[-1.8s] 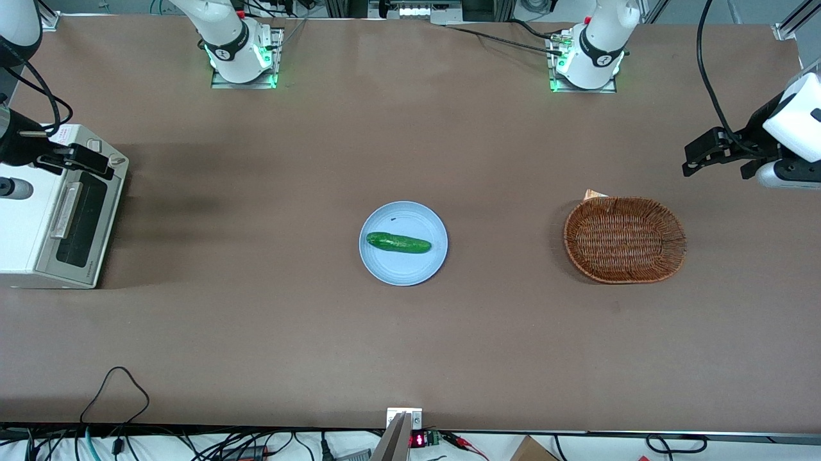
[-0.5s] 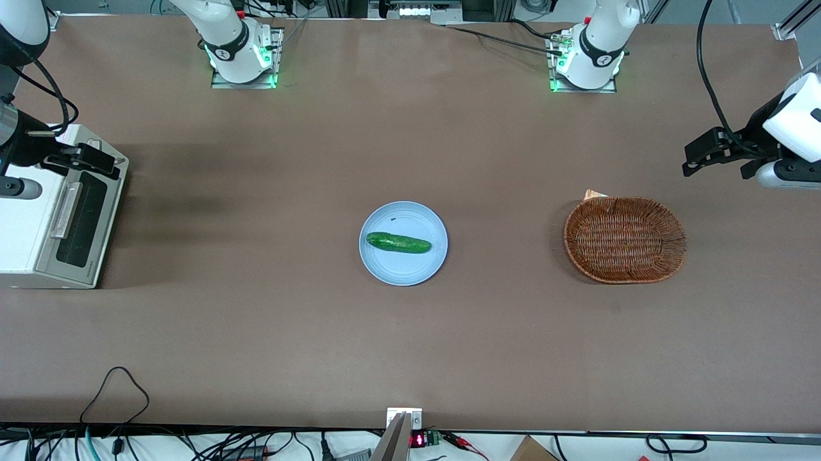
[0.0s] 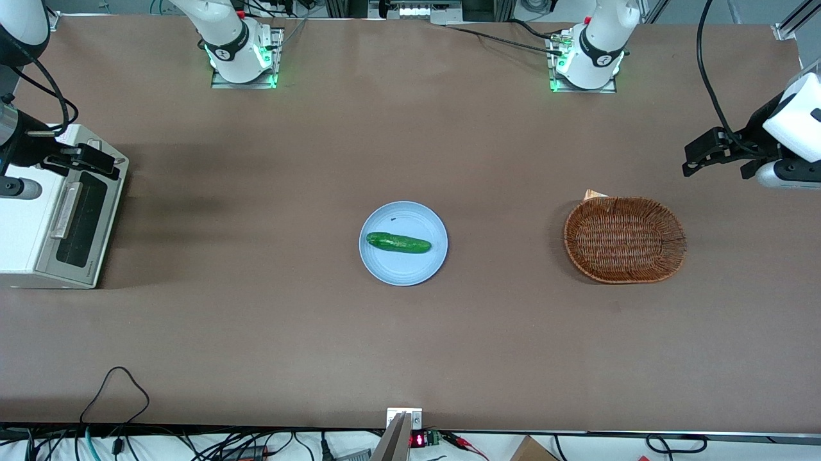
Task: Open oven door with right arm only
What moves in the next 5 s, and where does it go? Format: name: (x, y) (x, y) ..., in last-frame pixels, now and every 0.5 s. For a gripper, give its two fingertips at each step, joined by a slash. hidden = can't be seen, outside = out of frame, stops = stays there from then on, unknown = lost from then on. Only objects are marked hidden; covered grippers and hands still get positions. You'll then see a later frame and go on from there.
toaster oven door: (80, 225) (80, 225) (80, 225) (80, 225) (80, 225) (80, 225) (80, 225) (80, 225) (82, 225) (89, 225) (96, 226)
gripper: (71, 172)/(116, 175) (91, 176)/(106, 177) (98, 177)/(98, 177) (80, 184)/(80, 184) (56, 210)/(56, 210) (61, 212)/(62, 212) (61, 212)/(61, 212) (62, 214)/(62, 214) (64, 216)/(64, 216) (72, 218)/(73, 218) (99, 223)/(100, 223)

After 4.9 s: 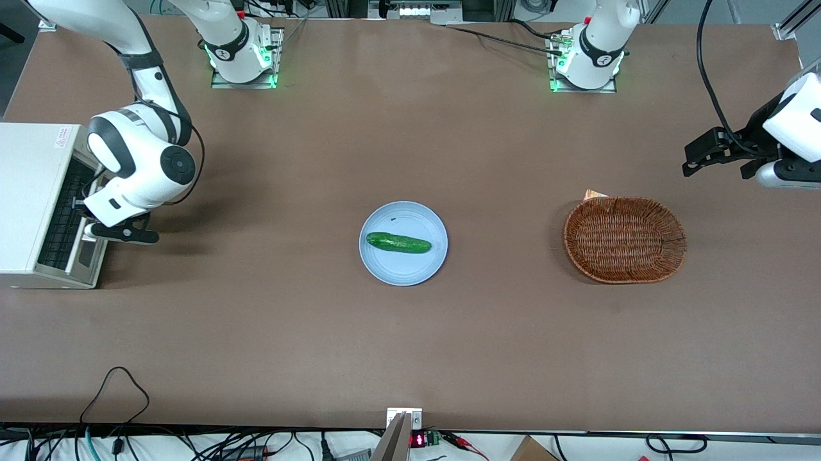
toaster oven door: (94, 225) (107, 227) (120, 228) (126, 230) (132, 232) stops
gripper: (93, 222)/(94, 222) (132, 230)/(132, 230) (152, 236)/(152, 236) (159, 238)/(160, 238) (167, 242)/(168, 242) (169, 243)/(169, 243) (170, 243)/(171, 243) (186, 244)/(187, 244) (191, 241)/(192, 241) (179, 232)/(201, 238) (119, 210)/(165, 214)

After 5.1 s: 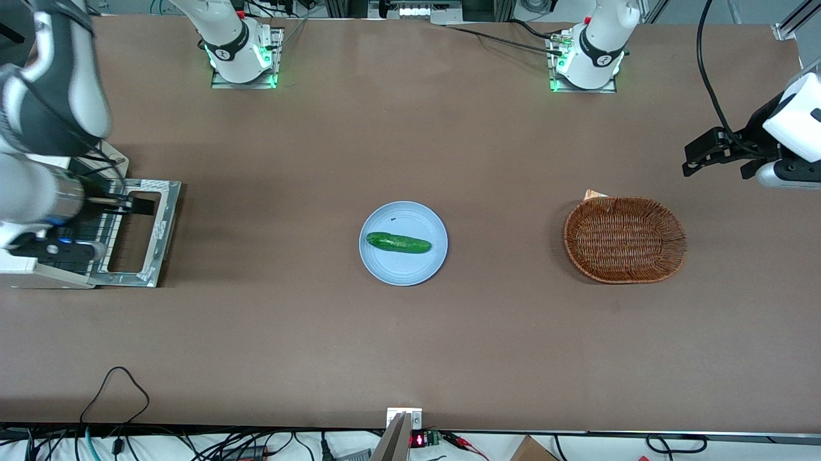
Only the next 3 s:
gripper: (104, 205)/(150, 209) (92, 198)/(139, 201) (92, 182)/(140, 180) (96, 178)/(143, 177) (92, 177)/(139, 177) stops

